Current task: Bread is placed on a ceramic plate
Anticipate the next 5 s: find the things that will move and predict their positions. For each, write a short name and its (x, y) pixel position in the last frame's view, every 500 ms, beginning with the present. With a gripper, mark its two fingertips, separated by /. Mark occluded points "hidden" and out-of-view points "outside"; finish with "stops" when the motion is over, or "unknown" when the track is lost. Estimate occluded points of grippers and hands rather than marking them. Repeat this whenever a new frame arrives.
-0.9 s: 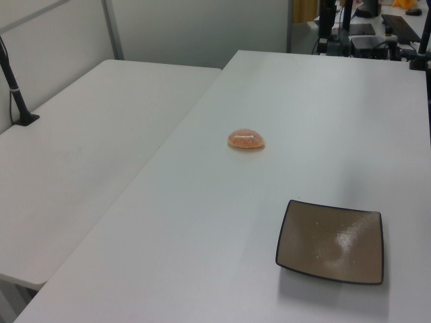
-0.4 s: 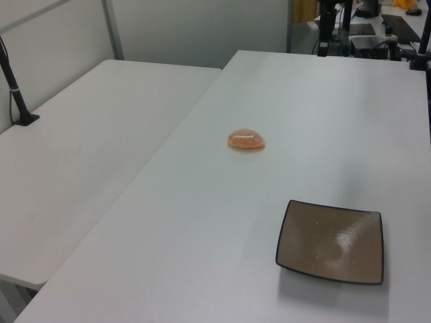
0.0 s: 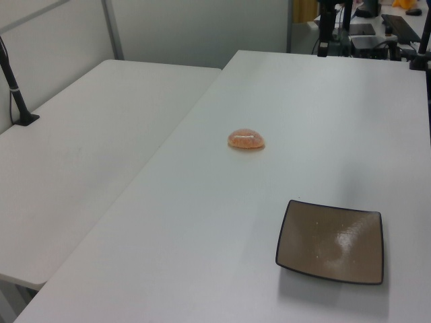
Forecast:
orange bread roll: (246, 139) (246, 139) (246, 139) (246, 139) (246, 139) (246, 139) (245, 139) (247, 128) (273, 97) (322, 70) (351, 83)
gripper: (323, 45)/(321, 57) (299, 44)/(295, 56) (263, 57)/(257, 70) (247, 90)/(240, 103) (244, 111)/(237, 125) (246, 126)/(239, 140) (248, 135)/(242, 149) (244, 134)/(241, 140) (268, 99)/(266, 103) (321, 72)/(320, 76) (351, 81)/(351, 85)

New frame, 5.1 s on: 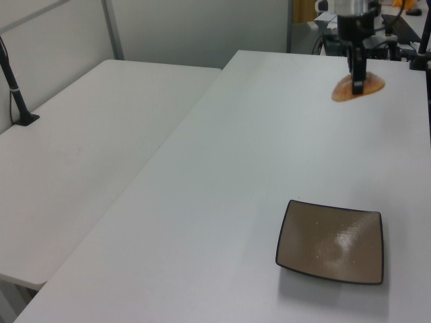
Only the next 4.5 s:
orange bread roll: (358, 87) (366, 126) (343, 185) (330, 225) (334, 243) stops
gripper: (355, 88)/(356, 93) (363, 126)/(366, 134) (338, 190)/(338, 200) (328, 228)/(327, 239) (332, 237)/(333, 257) (329, 218)/(328, 244) (330, 127)/(322, 145) (336, 60)/(320, 70) (338, 41)/(326, 50) (332, 40)/(330, 51)

